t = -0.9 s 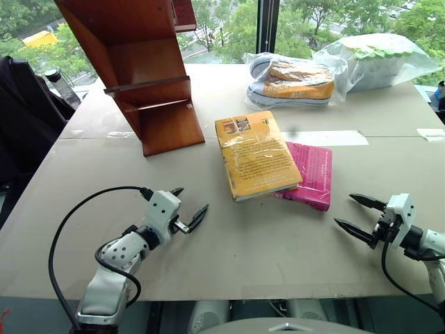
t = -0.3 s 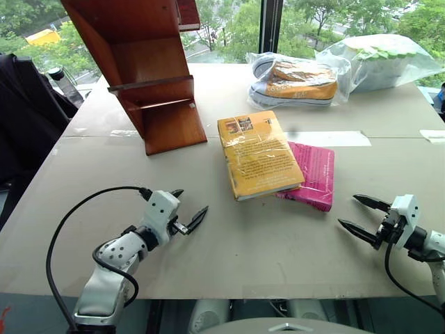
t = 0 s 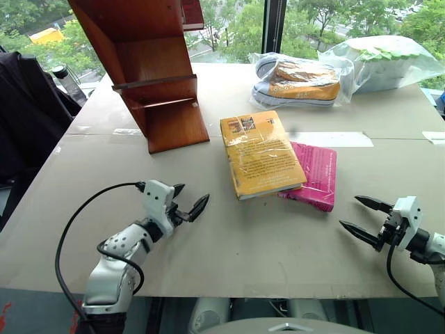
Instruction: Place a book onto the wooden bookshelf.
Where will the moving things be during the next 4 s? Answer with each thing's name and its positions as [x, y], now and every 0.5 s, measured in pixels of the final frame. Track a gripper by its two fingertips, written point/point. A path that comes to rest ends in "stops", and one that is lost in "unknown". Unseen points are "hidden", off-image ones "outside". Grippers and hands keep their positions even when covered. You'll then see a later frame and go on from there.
yellow book: [263, 154] [264, 154] [266, 150] [262, 133] [279, 72] [223, 18] [173, 37] [166, 62] [169, 61]
left gripper: [209, 194]/[186, 184] [233, 165]/[221, 165] [241, 156]/[237, 160] [235, 144]/[232, 148] [250, 93]/[244, 94] [186, 29]/[185, 19] [149, 43]/[146, 33] [146, 66]/[140, 59] [144, 97]/[129, 96]
right gripper: [339, 221]/[354, 196] [328, 210]/[341, 180] [321, 201]/[333, 169] [314, 193]/[326, 161] [314, 169]/[327, 138] [327, 134]/[338, 107] [334, 127]/[344, 101] [338, 138]/[349, 112] [342, 170]/[357, 148]

